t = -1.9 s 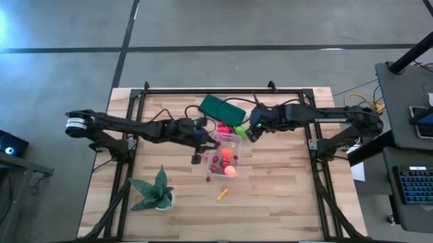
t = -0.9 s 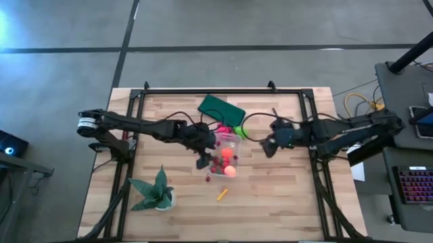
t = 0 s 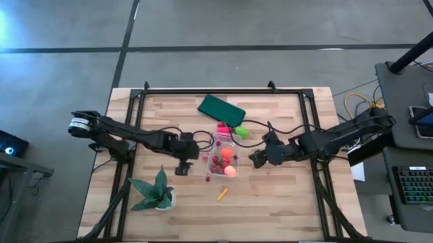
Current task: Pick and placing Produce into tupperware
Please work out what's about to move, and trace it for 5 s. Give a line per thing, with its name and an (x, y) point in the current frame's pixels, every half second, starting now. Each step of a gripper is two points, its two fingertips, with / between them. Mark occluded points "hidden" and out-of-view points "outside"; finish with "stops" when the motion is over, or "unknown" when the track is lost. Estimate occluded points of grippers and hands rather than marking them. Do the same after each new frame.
small pink berry: (205, 157) (205, 157) hidden hidden hidden hidden hidden (217, 140) hidden (222, 163) (222, 163)
robot's left gripper: (195, 153)/(194, 163) (205, 151)/(204, 161) (207, 153)/(206, 162) (207, 155)/(205, 164) (206, 156)/(206, 162) (206, 155)/(206, 160) (207, 144)/(207, 149) (223, 137)/(224, 143) (216, 137)/(218, 148) (196, 141)/(197, 152) (186, 144)/(187, 154)
robot's right gripper: (249, 156)/(256, 153) (249, 152)/(256, 148) (250, 152)/(258, 148) (251, 152)/(258, 148) (251, 152)/(259, 147) (251, 151)/(259, 146) (251, 150)/(259, 146) (251, 150)/(259, 145) (251, 155)/(258, 151) (245, 187)/(250, 178) (233, 194)/(240, 188)

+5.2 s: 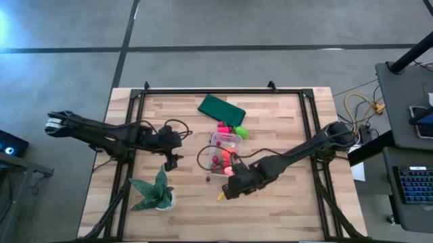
robot's left gripper: (182, 146)/(184, 156) (177, 154)/(180, 163) (173, 154)/(175, 164) (173, 153)/(173, 164) (170, 152)/(170, 162) stops
robot's right gripper: (231, 195)/(240, 193) (224, 198)/(232, 198) (217, 199)/(225, 202) (212, 194)/(221, 198) (216, 194)/(225, 197) (218, 191)/(227, 195) (221, 191)/(226, 194) (223, 194)/(225, 195) (222, 198)/(222, 198) (221, 192)/(226, 194) (221, 192)/(227, 194)

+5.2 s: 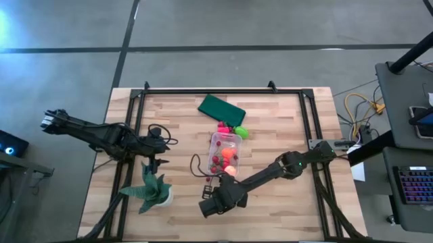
robot's left gripper: (170, 150)/(169, 161) (170, 151)/(169, 161) (170, 151)/(169, 161) (170, 150)/(170, 161) (169, 150)/(169, 161) (178, 148)/(177, 159) (189, 157)/(187, 167) (200, 159)/(204, 167) (205, 170)/(209, 178) stops
robot's right gripper: (220, 193)/(225, 194) (223, 194)/(225, 195) (220, 193)/(220, 194) (225, 170)/(226, 170) (220, 154)/(227, 155) (220, 163)/(228, 165) (224, 176)/(231, 177) (225, 171)/(232, 171) (230, 169)/(238, 166) stops

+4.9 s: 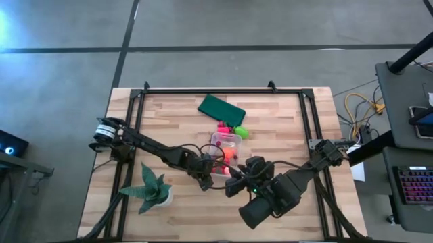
robot's left gripper: (206, 173)/(211, 181) (206, 174)/(210, 180) (204, 174)/(207, 180) (204, 175)/(206, 178) (198, 170)/(200, 173) (217, 160)/(218, 163) (219, 161)/(222, 167) (215, 155)/(218, 163) (209, 147)/(211, 155) (203, 128)/(205, 136) (205, 122)/(207, 128)
robot's right gripper: (231, 167)/(239, 164) (231, 167)/(238, 164) (231, 167)/(238, 164) (231, 167)/(238, 164) (231, 167)/(239, 164) (231, 167)/(239, 164) (233, 167)/(241, 164) (234, 168)/(241, 164) (234, 145)/(241, 142) (219, 111)/(222, 109) (246, 115)/(249, 114)

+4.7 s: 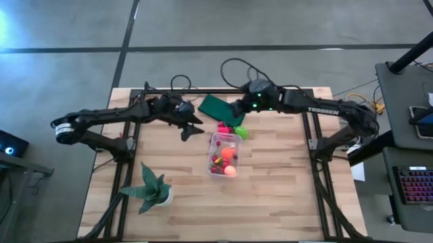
robot's left gripper: (202, 123)/(204, 130) (206, 125)/(208, 131) (216, 119)/(219, 124) (213, 130)/(216, 134) (211, 132)/(214, 137) (213, 123)/(216, 127) (214, 128)/(214, 129) (216, 139)/(216, 139) (213, 143)/(213, 143) (212, 125)/(212, 125) (201, 125)/(203, 128)
robot's right gripper: (228, 106)/(230, 105) (252, 115)/(254, 115) (248, 123)/(251, 122) (241, 120)/(243, 119) (238, 118)/(240, 117) (238, 122)/(238, 122) (238, 122)/(238, 122) (238, 122)/(238, 122) (239, 124)/(239, 124) (244, 134)/(246, 134) (242, 137)/(248, 131)

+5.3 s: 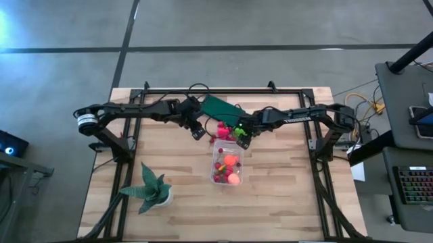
green toy fruit: (240, 133) (240, 131) (240, 130) (240, 131) (239, 133) (235, 136) (231, 139) (223, 156) (219, 166) stops
robot's right gripper: (242, 137)/(247, 129) (241, 136)/(244, 125) (240, 136)/(245, 127) (236, 135)/(241, 126) (240, 136)/(244, 128) (241, 134)/(246, 127) (228, 133)/(233, 126) (222, 154)/(229, 149) (223, 146)/(233, 141) (229, 126)/(240, 120) (237, 115)/(246, 108)

